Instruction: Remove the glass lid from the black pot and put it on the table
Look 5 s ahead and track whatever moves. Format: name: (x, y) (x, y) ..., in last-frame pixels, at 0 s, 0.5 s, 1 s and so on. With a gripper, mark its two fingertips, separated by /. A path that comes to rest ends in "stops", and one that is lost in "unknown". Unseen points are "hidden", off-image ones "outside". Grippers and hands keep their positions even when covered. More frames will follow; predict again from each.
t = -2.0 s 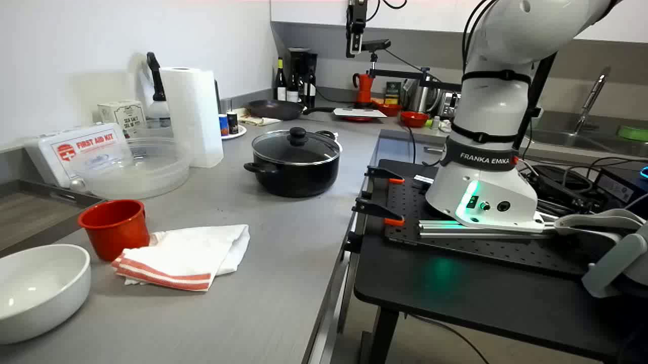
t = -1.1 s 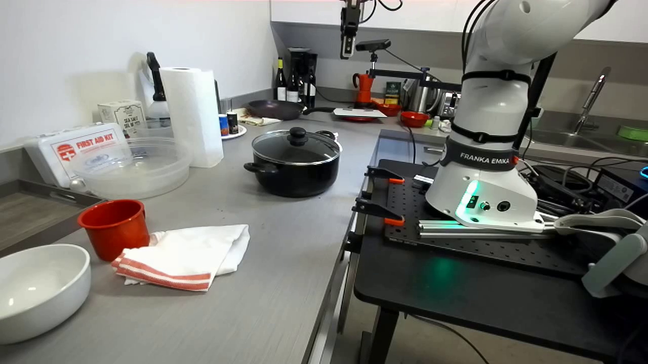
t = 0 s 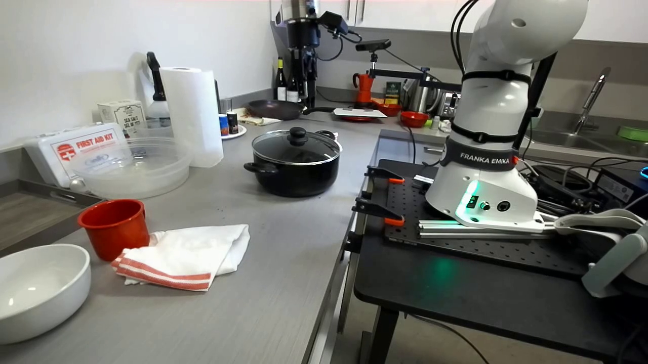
gripper: (311, 96)/(303, 99) (303, 112)/(291, 115) (303, 116)/(291, 120) (303, 121)/(291, 125) (307, 130)/(294, 133) (307, 136)/(300, 138) (305, 138)/(303, 138) (303, 138)/(303, 138) (301, 133)/(294, 136) (297, 125)/(284, 129) (295, 124)/(282, 128)

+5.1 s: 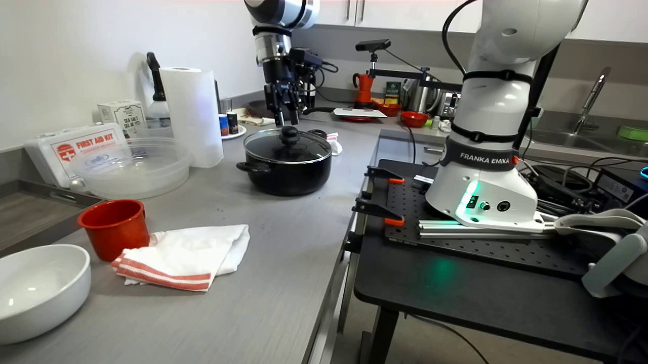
glass lid with black knob: (288, 145) (288, 145) (288, 145) (288, 145) (287, 132) (279, 134) (272, 154) (269, 184) (254, 220) (236, 228) (217, 233)
gripper: (295, 125)/(281, 128) (294, 128)/(281, 132) (291, 132)/(284, 134) (291, 132)/(284, 134) (291, 118)/(284, 119) (283, 114)/(279, 116) (271, 126)/(271, 132) (266, 156)/(273, 166) (251, 191)/(263, 203) (217, 207)/(225, 220) (215, 205)/(220, 216)

